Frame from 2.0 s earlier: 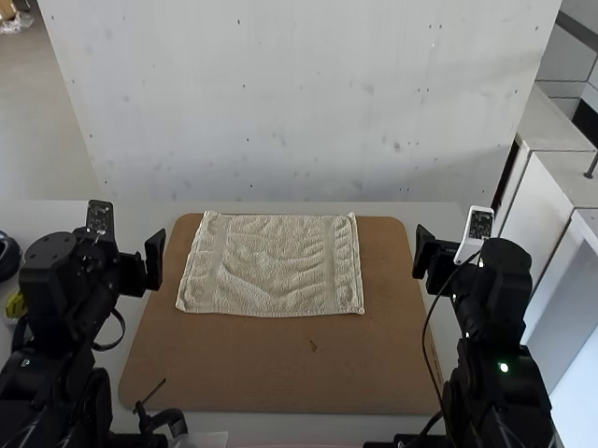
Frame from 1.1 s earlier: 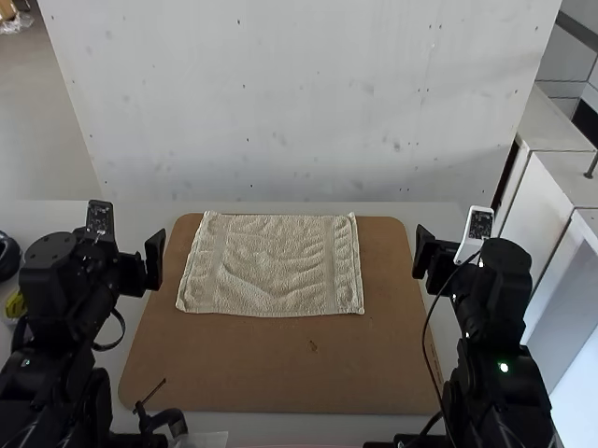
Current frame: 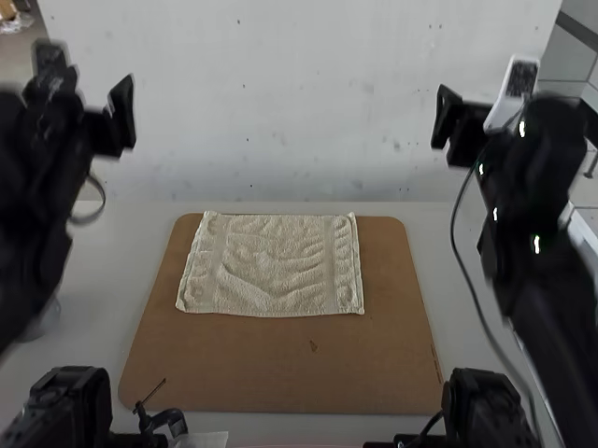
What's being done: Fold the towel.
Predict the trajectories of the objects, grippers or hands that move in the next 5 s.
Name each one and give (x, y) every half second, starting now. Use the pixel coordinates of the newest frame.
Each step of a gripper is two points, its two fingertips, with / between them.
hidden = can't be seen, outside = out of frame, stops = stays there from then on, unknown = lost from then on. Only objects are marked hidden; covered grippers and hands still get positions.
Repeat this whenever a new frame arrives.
left gripper: (130, 75)/(74, 67) (172, 128)/(130, 125) (173, 147)/(130, 144) (170, 159)/(126, 156) (163, 165)/(120, 163) (157, 172)/(114, 170) (155, 171)/(112, 169) (155, 173)/(112, 171) (162, 172)/(120, 170) (190, 180)/(153, 178) (210, 184)/(176, 181)
right gripper: (441, 86)/(505, 97) (409, 128)/(445, 138) (375, 166)/(404, 178) (356, 187)/(382, 201) (347, 196)/(372, 212) (338, 205)/(363, 223) (338, 208)/(359, 224) (340, 214)/(356, 224) (346, 217)/(351, 221) stops

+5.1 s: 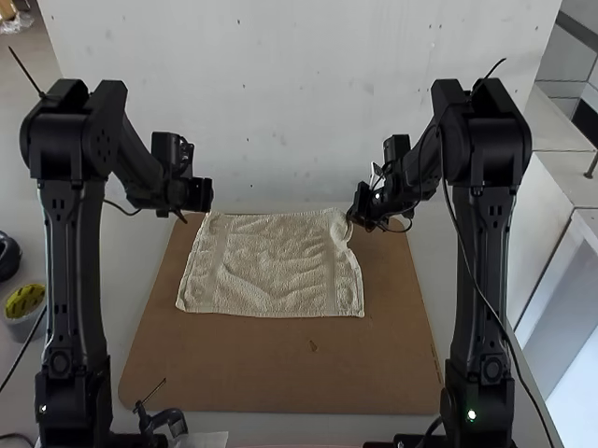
beige towel: (275, 265) (275, 265) (275, 265) (275, 265) (274, 265) (275, 261) (271, 264) (268, 270) (268, 282) (268, 290) (267, 291)
left gripper: (211, 184)/(178, 180) (218, 214)/(191, 203) (220, 199)/(197, 190) (219, 213)/(202, 207) (216, 216)/(209, 214) (211, 208)/(206, 207) (199, 214)/(193, 213) (187, 227)/(182, 226) (185, 250)/(180, 249) (182, 254)/(170, 252) (162, 221)/(133, 218)
right gripper: (347, 215)/(351, 219) (346, 215)/(350, 219) (346, 211)/(350, 216) (345, 211)/(350, 216) (345, 218)/(349, 223) (351, 199)/(354, 203) (355, 211)/(359, 216) (359, 230)/(362, 235) (359, 248)/(362, 253) (354, 265)/(362, 272) (346, 270)/(366, 283)

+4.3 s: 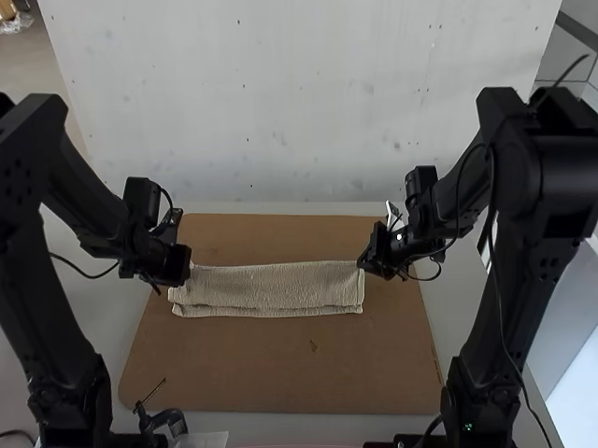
beige towel: (268, 290) (267, 291) (267, 291) (270, 290) (280, 286) (291, 282) (339, 273) (374, 268) (377, 261) (359, 258) (346, 261)
left gripper: (190, 267)/(184, 266) (170, 234)/(148, 232) (150, 202)/(111, 198) (137, 183)/(88, 178) (132, 185)/(84, 181) (128, 187)/(79, 183) (127, 187)/(79, 184) (127, 189)/(79, 185) (128, 191)/(79, 187) (129, 196)/(79, 193) (125, 198)/(75, 195)
right gripper: (357, 263)/(361, 268) (349, 268)/(365, 279) (342, 273)/(369, 289) (342, 275)/(371, 292) (353, 273)/(370, 283) (364, 271)/(369, 274) (413, 265)/(418, 269) (448, 260)/(453, 264) (431, 230)/(437, 234) (371, 225)/(376, 229) (335, 232)/(343, 237)

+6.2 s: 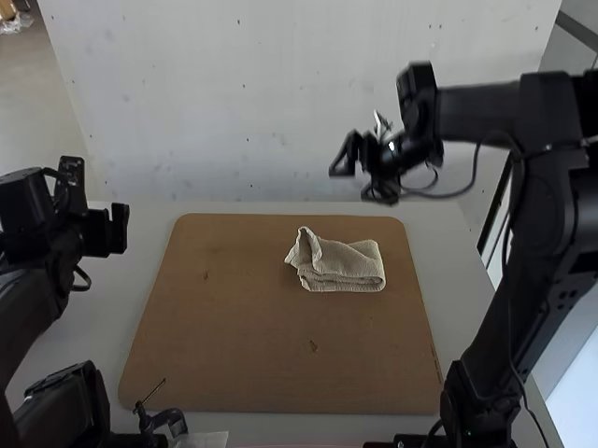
left gripper: (126, 205)/(73, 202) (122, 207)/(68, 203) (118, 208)/(64, 204) (118, 208)/(64, 204) (119, 209)/(64, 205) (120, 210)/(65, 206) (126, 210)/(72, 206) (139, 191)/(86, 190) (151, 182)/(100, 181) (157, 198)/(106, 195) (156, 205)/(104, 202)
right gripper: (330, 173)/(363, 197) (318, 246)/(322, 250) (325, 247)/(330, 251) (324, 268)/(329, 272) (304, 248)/(308, 252) (297, 265)/(302, 268) (328, 197)/(353, 219) (408, 126)/(449, 158) (442, 164)/(497, 186) (432, 186)/(486, 198) (415, 205)/(467, 210)

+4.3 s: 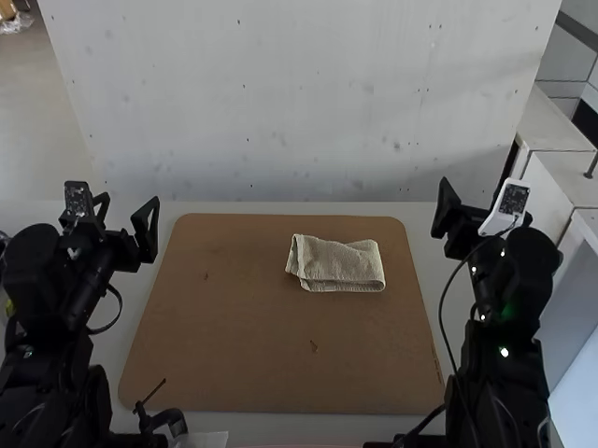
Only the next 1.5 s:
left gripper: (157, 197)/(107, 193) (156, 200)/(105, 197) (157, 213)/(104, 210) (158, 220)/(104, 217)
right gripper: (444, 177)/(500, 194) (414, 200)/(465, 203) (417, 214)/(470, 219) (419, 222)/(473, 228)

